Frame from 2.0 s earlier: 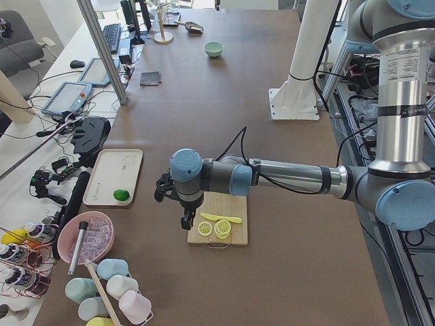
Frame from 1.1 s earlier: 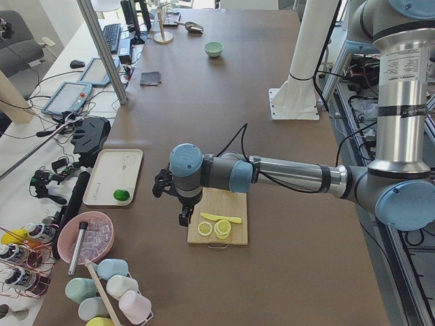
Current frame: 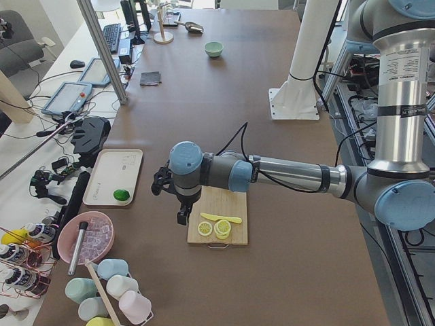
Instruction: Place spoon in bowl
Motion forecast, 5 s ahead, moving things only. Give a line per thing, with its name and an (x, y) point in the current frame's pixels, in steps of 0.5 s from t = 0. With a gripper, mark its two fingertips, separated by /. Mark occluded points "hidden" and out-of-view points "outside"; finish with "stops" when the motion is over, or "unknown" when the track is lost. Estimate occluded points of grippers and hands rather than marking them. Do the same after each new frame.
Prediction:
green bowl: (213, 49) (213, 49) (213, 49) (213, 49) (213, 49) (213, 49) (213, 49) (213, 49) (213, 49) (215, 61) (217, 74)
robot's left gripper: (186, 220)/(194, 197) (185, 217)/(194, 195) (185, 214)/(194, 192) (185, 214)/(194, 192) (184, 214)/(193, 192) (183, 212)/(192, 190) (182, 207)/(190, 185) (181, 206)/(189, 184) (181, 208)/(189, 185) (181, 203)/(187, 181) (185, 189)/(191, 168)
robot's right gripper: (219, 9)/(217, 5) (219, 9)/(218, 5) (218, 8)/(216, 4) (217, 10)/(215, 6) (214, 22)/(213, 18) (211, 35)/(212, 31) (212, 42)/(212, 37) (213, 45)/(213, 41) (215, 47)/(214, 44) (213, 46)/(213, 46) (211, 61)/(211, 61)

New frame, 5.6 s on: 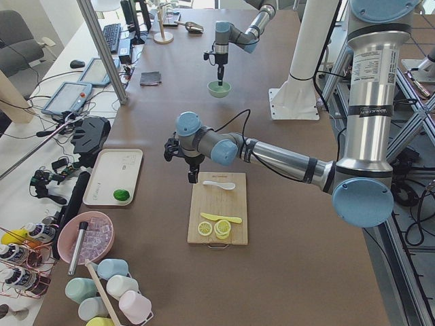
green bowl: (219, 89) (223, 97) (223, 99) stops
white spoon: (221, 185) (221, 185) (221, 185) (221, 185) (221, 185) (221, 185) (218, 168) (217, 136) (219, 99) (217, 99) (216, 102)
robot's left gripper: (195, 181)/(199, 163) (200, 185)/(204, 168) (205, 189)/(210, 173) (209, 188)/(213, 175) (211, 187)/(214, 178) (212, 186)/(213, 182) (211, 176)/(212, 173) (203, 132)/(203, 129) (211, 100)/(211, 97) (211, 96)/(211, 93) (205, 109)/(208, 96)
robot's right gripper: (220, 86)/(220, 86) (224, 93)/(224, 93) (224, 96)/(224, 96) (222, 94)/(223, 90) (220, 83)/(222, 78) (219, 80)/(221, 76) (218, 75)/(221, 71) (217, 62)/(220, 58) (216, 48)/(217, 44) (216, 44)/(218, 40) (215, 42)/(217, 38)

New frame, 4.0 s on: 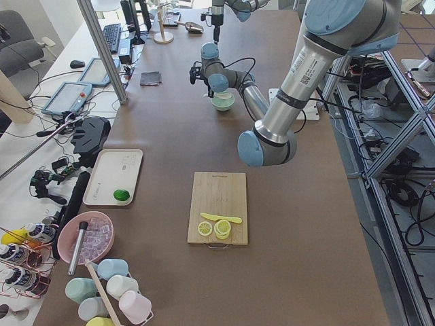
robot's left gripper: (212, 98)/(212, 96) (211, 96)/(211, 94) (203, 111)/(206, 98) (181, 138)/(189, 123) (170, 198)/(185, 181) (193, 240)/(205, 218) (200, 250)/(210, 227) (201, 247)/(210, 224) (199, 245)/(208, 221) (197, 242)/(207, 219) (194, 228)/(203, 205)
robot's right gripper: (216, 47)/(217, 43) (216, 44)/(218, 40) (215, 41)/(216, 37) (216, 28)/(216, 24) (218, 18)/(217, 14) (220, 17)/(218, 12) (219, 13)/(218, 9) (218, 11)/(218, 7) (217, 7)/(216, 2) (218, 6)/(217, 1) (218, 3)/outside

